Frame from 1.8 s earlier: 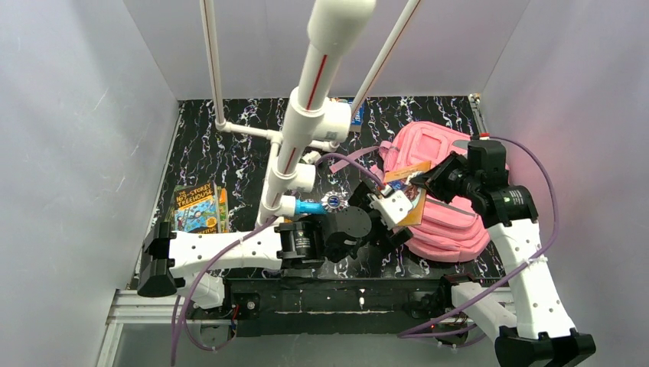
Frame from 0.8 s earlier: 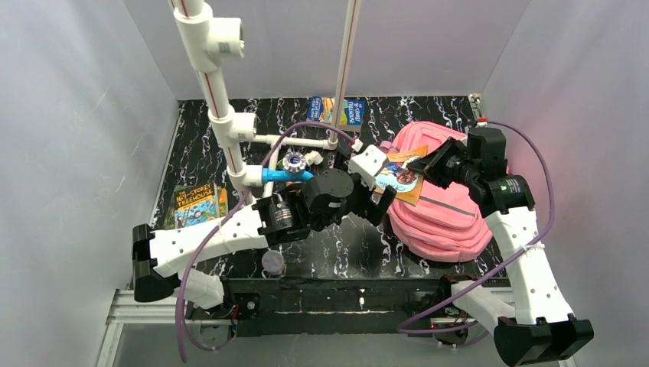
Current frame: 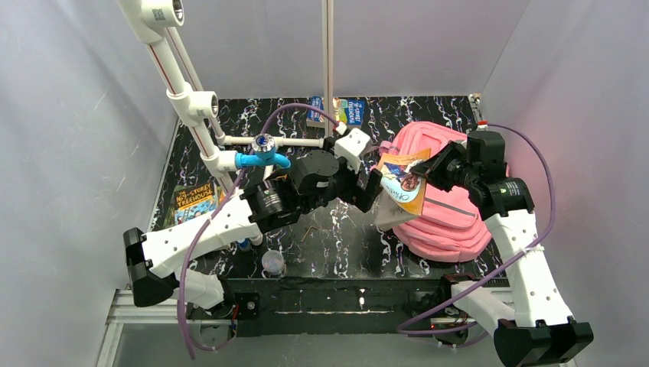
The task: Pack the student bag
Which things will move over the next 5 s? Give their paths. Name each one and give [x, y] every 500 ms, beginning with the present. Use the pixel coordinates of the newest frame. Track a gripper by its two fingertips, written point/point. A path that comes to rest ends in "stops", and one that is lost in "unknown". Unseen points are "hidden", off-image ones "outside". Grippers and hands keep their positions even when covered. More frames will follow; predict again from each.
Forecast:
orange paperback book: [402, 188] [403, 194] [405, 200] [407, 204] [407, 204] [407, 205] [407, 205] [407, 205] [418, 209] [419, 222] [414, 224]
robot's left gripper: [351, 165]/[380, 185] [342, 156]/[369, 172] [343, 143]/[369, 156] [336, 135]/[362, 145] [317, 125]/[344, 133] [317, 129]/[343, 136] [314, 161]/[337, 167] [339, 179]/[359, 185] [377, 222]/[393, 236] [377, 237]/[390, 271] [405, 233]/[411, 258]
robot's right gripper: [413, 169]/[414, 170] [417, 178]/[417, 178] [418, 184]/[419, 184] [418, 184]/[419, 184] [418, 184]/[419, 185] [418, 185]/[418, 186] [417, 185]/[418, 186] [417, 185]/[418, 186] [430, 191]/[431, 191] [438, 208]/[438, 209] [422, 213]/[422, 214]

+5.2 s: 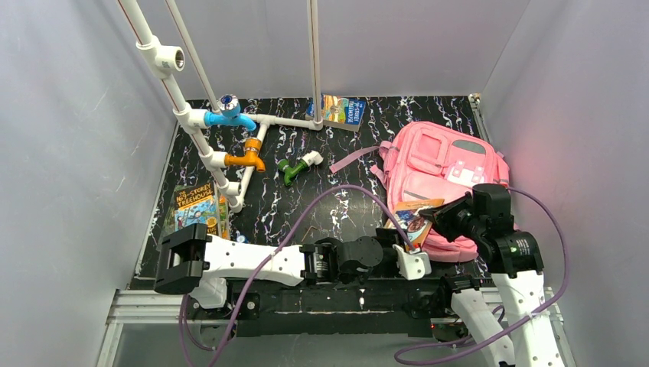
orange paperback book: [412, 223] [471, 203] [517, 193] [526, 201] [523, 204] [515, 214] [458, 234] [434, 229] [452, 206] hidden hidden
pink backpack: [444, 192] [444, 192] [444, 192] [445, 189] [446, 186] [443, 180] [439, 184] [438, 189] [435, 197] [435, 202] [435, 208]
robot's left gripper: [407, 233]/[410, 249] [409, 231]/[409, 231] [393, 222]/[404, 256] [407, 218]/[413, 242] [413, 221]/[416, 231] [419, 220]/[419, 220] [412, 167]/[412, 167] [423, 170]/[423, 170] [423, 181]/[423, 181] [428, 189]/[428, 189] [439, 197]/[439, 197]
robot's right gripper: [421, 213]/[422, 214] [404, 211]/[419, 232] [464, 183]/[465, 184] [527, 197]/[528, 198] [523, 201]/[525, 202] [518, 204]/[520, 205] [495, 211]/[496, 212] [437, 249]/[438, 250] [439, 213]/[439, 214] [452, 201]/[451, 202] [446, 191]/[446, 192]

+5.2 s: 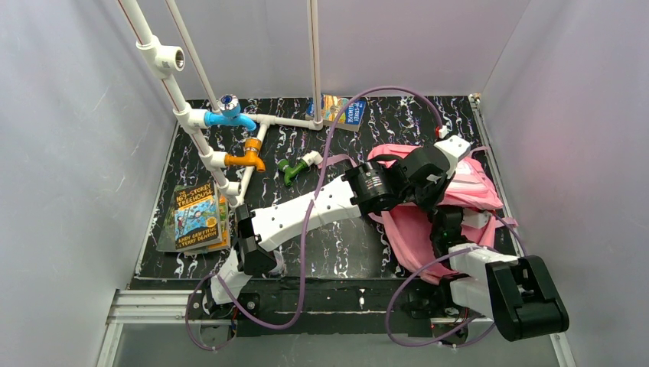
robot's left gripper: [441, 197]/[441, 197] [442, 196]/[442, 196] [442, 195]/[442, 195] [429, 190]/[429, 190] [415, 215]/[420, 219] [367, 190]/[391, 217] [335, 207]/[348, 243] [336, 213]/[349, 247] [336, 213]/[350, 247] [342, 214]/[356, 247] [346, 215]/[361, 247]
robot's right gripper: [436, 185]/[436, 198] [435, 197]/[436, 204] [437, 185]/[443, 199] [450, 215]/[469, 240] [445, 174]/[472, 190] [381, 133]/[409, 137] [345, 139]/[359, 118] [354, 133]/[360, 113] [357, 123]/[358, 118] [377, 116]/[377, 116] [373, 103]/[387, 99]

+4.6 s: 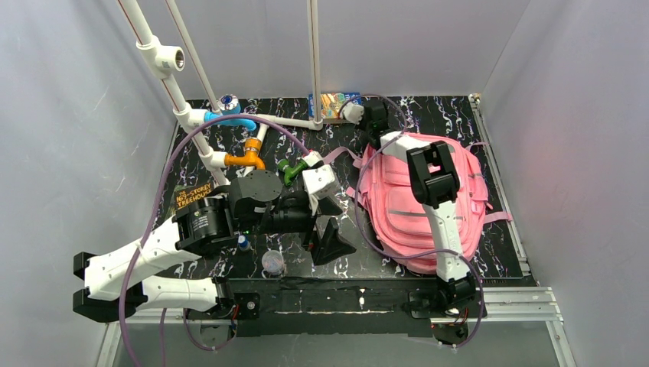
blue 91-Storey Treehouse book: [336, 108] [336, 108] [336, 108] [336, 107] [336, 106] [349, 104] [365, 95] [371, 116] [384, 173] [383, 193] [382, 213]
robot's left gripper: [342, 214]/[357, 247] [347, 215]/[361, 248] [347, 216]/[361, 248] [337, 215]/[351, 248] [336, 216]/[350, 249] [337, 216]/[351, 249] [338, 217]/[352, 249] [342, 214]/[360, 243] [355, 188]/[381, 211] [339, 185]/[366, 200] [339, 214]/[365, 218]
robot's right gripper: [379, 115]/[379, 115] [371, 102]/[386, 98] [337, 108]/[345, 120] [336, 111]/[338, 125] [343, 109]/[343, 118] [343, 110]/[343, 115] [361, 106]/[361, 111] [378, 81]/[380, 87] [385, 139]/[389, 141] [396, 192]/[400, 194] [396, 200]/[401, 203]

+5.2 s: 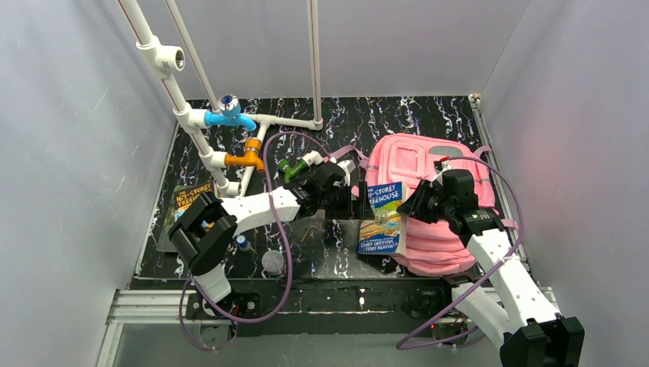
blue 91-Storey Treehouse book: [381, 219] [378, 224] [375, 228] [374, 230] [381, 218] [376, 201] [369, 199] [345, 208] [352, 197] [360, 188] [365, 182]
robot's left gripper: [350, 219]/[374, 218] [357, 227]/[370, 226] [357, 229]/[369, 228] [356, 233]/[367, 232] [356, 231]/[374, 229] [358, 213]/[374, 210] [352, 206]/[354, 207] [322, 218]/[325, 221] [340, 201]/[343, 203] [345, 196]/[348, 197] [350, 190]/[352, 190]
robot's right gripper: [399, 208]/[404, 210] [389, 207]/[411, 213] [379, 210]/[397, 216] [376, 211]/[387, 216] [387, 201]/[393, 203] [387, 182]/[391, 184] [385, 172]/[397, 178] [383, 186]/[403, 178] [374, 193]/[383, 194] [368, 186]/[368, 188] [376, 190]/[365, 188]

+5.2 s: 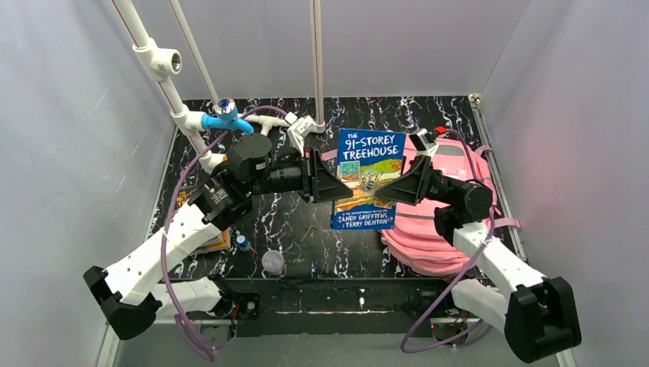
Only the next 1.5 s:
blue 91-Storey Treehouse book: [367, 179] [363, 176] [385, 171] [405, 166]
robot's left gripper: [350, 190]/[352, 190] [336, 188]/[349, 195] [333, 195]/[350, 209] [351, 209]/[365, 219]
robot's right gripper: [376, 190]/[365, 189] [369, 184]/[367, 183] [372, 180]/[375, 182] [402, 174]/[409, 176]

